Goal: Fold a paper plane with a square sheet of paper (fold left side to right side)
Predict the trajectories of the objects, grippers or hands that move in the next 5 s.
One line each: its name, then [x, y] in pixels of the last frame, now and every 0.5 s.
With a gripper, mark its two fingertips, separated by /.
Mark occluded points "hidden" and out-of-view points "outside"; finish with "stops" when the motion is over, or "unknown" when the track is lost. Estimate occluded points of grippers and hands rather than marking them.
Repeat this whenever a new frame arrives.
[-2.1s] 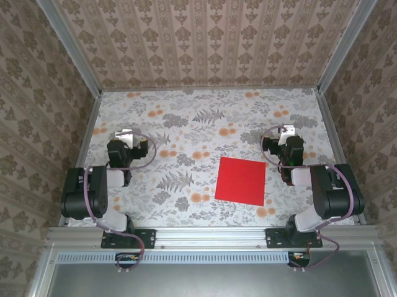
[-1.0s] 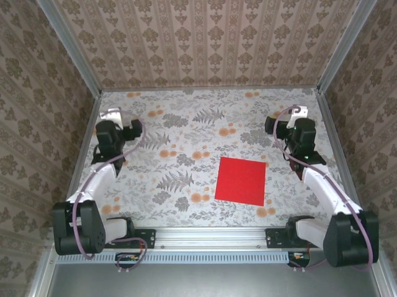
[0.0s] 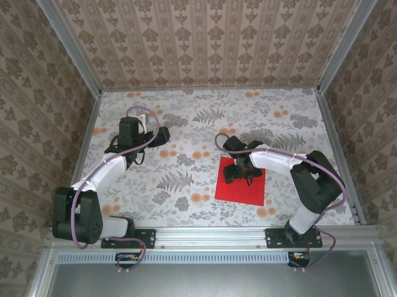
red paper sheet: [241, 181] [228, 173] [219, 166] [212, 158] [211, 159] [209, 160] [210, 154] [212, 140] [209, 132] [206, 135] [207, 141]
robot's left gripper: [147, 136]/[166, 132] [143, 136]/[162, 132] [145, 139]/[163, 134] [178, 154]/[187, 150] [193, 167]/[198, 165] [194, 169]/[197, 168] [193, 167]/[197, 165] [169, 138]/[176, 133] [180, 120]/[184, 122] [190, 121]/[190, 121] [190, 135]/[190, 134]
robot's right gripper: [231, 180]/[251, 175] [219, 175]/[238, 171] [199, 158]/[217, 153] [213, 141]/[233, 139] [213, 145]/[232, 143] [208, 152]/[227, 149] [210, 159]/[219, 157] [211, 143]/[214, 143] [208, 135]/[210, 134] [211, 129]/[215, 128] [227, 130]/[239, 130]

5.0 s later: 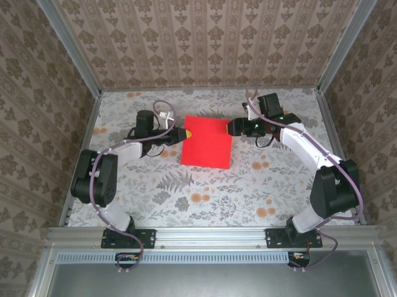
red paper sheet: [207, 142] [203, 156] [203, 157] [211, 156] [212, 155] stops
robot's left gripper: [190, 135]/[190, 135] [189, 148]/[189, 148] [188, 149]/[191, 147] [202, 143]/[207, 140] [208, 145]/[211, 143] [208, 145]/[209, 144] [199, 147]/[206, 144] [202, 156]/[209, 153] stops
robot's right gripper: [228, 130]/[240, 131] [222, 150]/[225, 151] [220, 154]/[222, 155] [216, 151]/[222, 153] [217, 142]/[223, 146] [212, 149]/[212, 149] [219, 150]/[219, 150] [219, 153]/[221, 154] [227, 144]/[238, 148] [233, 141]/[250, 147] [233, 140]/[250, 147]

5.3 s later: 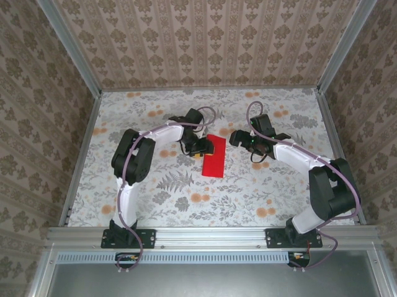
robot's left gripper: [202, 156]/[211, 155] [202, 156]/[211, 155] [202, 157]/[211, 155] [202, 157]/[211, 155] [202, 157]/[211, 155] [202, 157]/[211, 155] [202, 156]/[212, 155] [207, 149]/[211, 148] [211, 157]/[213, 157] [205, 160]/[206, 160] [206, 156]/[207, 156]
robot's right gripper: [233, 140]/[250, 146] [233, 140]/[249, 146] [231, 141]/[247, 147] [231, 142]/[246, 148] [228, 146]/[239, 151] [221, 153]/[221, 153] stops

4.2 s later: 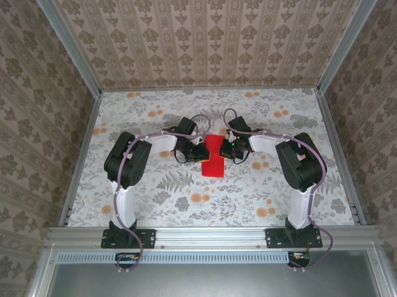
robot's left gripper: [207, 160]/[209, 160] [200, 159]/[201, 159] [209, 157]/[209, 157] [208, 160]/[209, 160] [209, 160]/[210, 160] [208, 163]/[209, 163] [206, 176]/[207, 176] [203, 164]/[205, 163] [209, 163]/[210, 163] stops
robot's right gripper: [221, 156]/[221, 156] [220, 156]/[220, 156] [220, 156]/[220, 156] [219, 155]/[219, 155] [210, 145]/[210, 145] [212, 149]/[212, 149] [212, 149]/[212, 149] [211, 146]/[211, 146] [211, 146]/[211, 146] [213, 140]/[219, 141] [216, 166]/[216, 166]

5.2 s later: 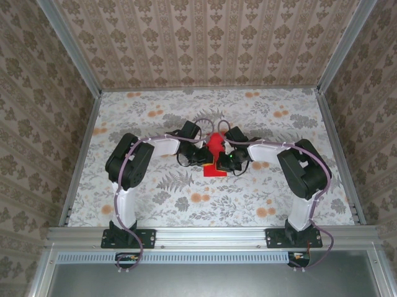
robot's left gripper: [211, 164]/[213, 164] [211, 154]/[212, 154] [209, 155]/[210, 154] [209, 147]/[210, 147] [208, 137]/[209, 136] [206, 134]/[208, 133] [196, 134]/[198, 133] [207, 149]/[210, 148] stops
robot's right gripper: [218, 169]/[218, 169] [218, 169]/[218, 169] [218, 169]/[218, 169] [218, 169]/[219, 169] [219, 169]/[219, 169] [219, 170]/[219, 170] [217, 154]/[227, 155] [226, 150]/[238, 155] [224, 162]/[232, 166] [221, 165]/[228, 169] [221, 165]/[229, 169]

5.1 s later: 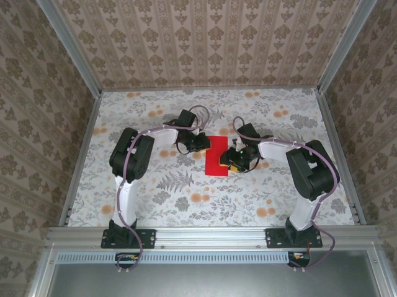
robot's right gripper: [221, 165]/[229, 169] [218, 162]/[226, 166] [221, 163]/[231, 168] [220, 166]/[229, 170] [218, 166]/[227, 171] [215, 160]/[225, 166] [216, 157]/[225, 163] [218, 160]/[228, 165] [220, 162]/[231, 167] [217, 166]/[229, 172] [218, 168]/[230, 173]

